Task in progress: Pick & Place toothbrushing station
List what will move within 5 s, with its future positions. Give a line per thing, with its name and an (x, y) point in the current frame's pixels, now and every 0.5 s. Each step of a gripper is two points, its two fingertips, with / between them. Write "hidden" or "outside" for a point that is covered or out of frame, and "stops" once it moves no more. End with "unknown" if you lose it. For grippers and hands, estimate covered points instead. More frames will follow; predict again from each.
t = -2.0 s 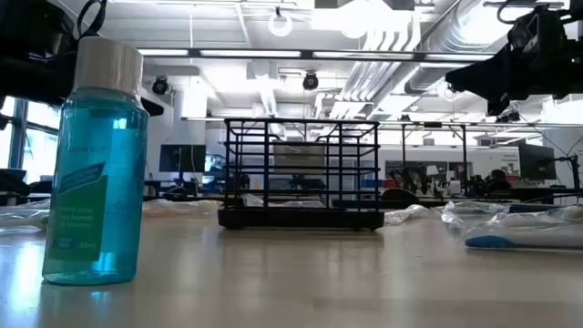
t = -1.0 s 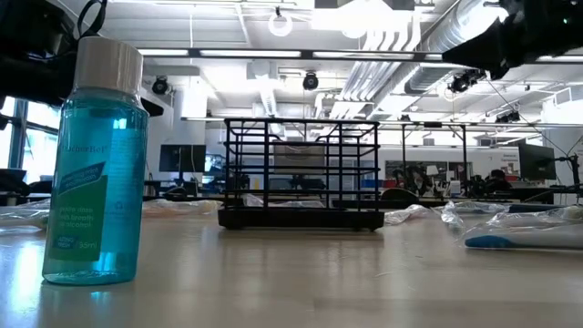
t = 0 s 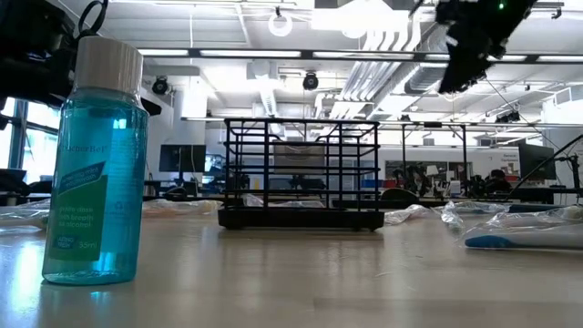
wrapped dark blue toothbrush: (510, 209) (510, 209) (510, 209) (510, 209) (496, 210) (499, 208) (492, 138) (422, 56) (412, 26) (399, 18) (347, 5)
robot's left gripper: (158, 115)/(158, 115) (159, 115)/(158, 115) (158, 116)/(158, 115) (157, 121)/(156, 121) (157, 122)/(156, 121) (159, 126)/(159, 126) (160, 125)/(160, 125) (164, 52)/(164, 52) (171, 7)/(170, 6) outside outside
robot's right gripper: (441, 96)/(449, 95) (470, 140)/(475, 138) (472, 179)/(475, 175) (465, 210)/(463, 205) (477, 222)/(474, 219) (479, 199)/(478, 199) (459, 127)/(459, 126) (412, 39)/(413, 38) (402, 3)/(403, 2) outside outside

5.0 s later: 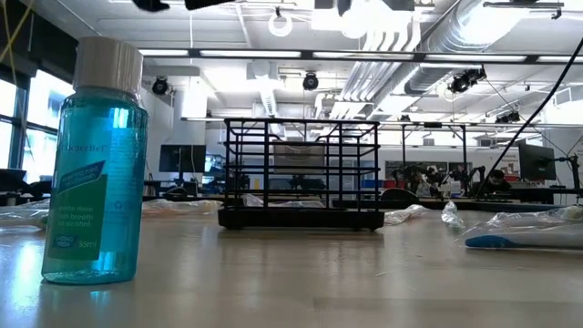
wrapped dark blue toothbrush: (343, 4) hidden hidden hidden hidden hidden hidden hidden hidden hidden (276, 3)
robot's right gripper: outside outside outside outside outside outside outside outside outside outside outside/(308, 10)

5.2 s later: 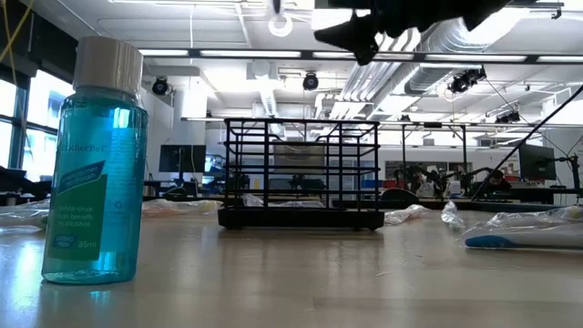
wrapped dark blue toothbrush: (276, 3) (290, 5) (303, 8) (308, 11) (314, 15) (312, 18) (301, 16) (315, 17) (336, 20) (357, 22) (357, 50)
robot's right gripper: (328, 6)/(317, 36) outside outside outside outside outside outside outside outside outside (365, 32)/(365, 32)

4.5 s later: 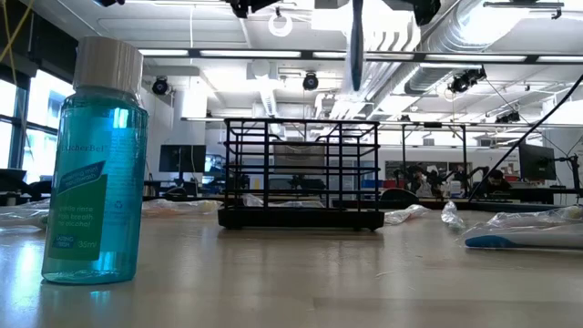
wrapped dark blue toothbrush: (357, 22) (357, 50) (353, 79) (340, 116) (334, 137) (338, 137) stops
robot's left gripper: outside outside outside outside outside outside outside outside outside (182, 32)/outside (191, 88)/(90, 39)
robot's right gripper: outside (365, 32)/(365, 32) (356, 60)/(356, 60) (342, 93)/(342, 93) (334, 115)/(334, 115) (335, 104)/(335, 104) (338, 92)/(338, 104) (368, 20)/(366, 36) outside/(381, 18) stops

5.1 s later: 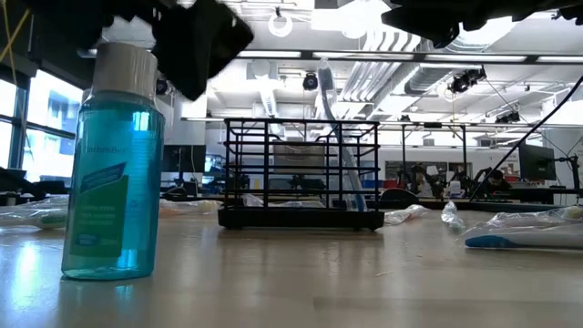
blue mouthwash bottle: (116, 164) (116, 164) (116, 164) (116, 164) (123, 160) (169, 96) (255, 17) (292, 50) (290, 87) (288, 119) (290, 133)
robot's left gripper: (197, 97)/(96, 48) (187, 95)/(94, 49) (175, 109)/(79, 64) (168, 104)/(86, 66) (160, 105)/(117, 87) (193, 50)/(161, 31) outside (309, 17)/(299, 9) (303, 63)/(294, 57) (298, 100)/(290, 95) (298, 120)/(290, 115)
robot's right gripper: outside/(381, 19) outside/(382, 20) outside/(382, 20) outside/(382, 20) (390, 1)/(382, 21) (391, 8)/(383, 27) (398, 1)/(387, 22) (399, 8)/(388, 27) stops

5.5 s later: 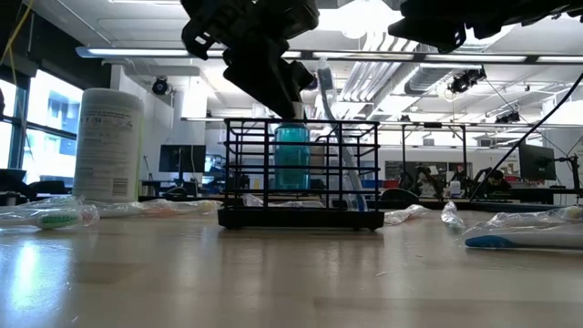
blue mouthwash bottle: (292, 147) (293, 159) (292, 167) stops
robot's left gripper: (301, 122)/(293, 119) (300, 133)/(292, 130) (299, 139)/(290, 137) (299, 143)/(289, 138) (299, 141)/(290, 136) (300, 125)/(292, 118) (288, 83)/(278, 72) outside outside outside outside

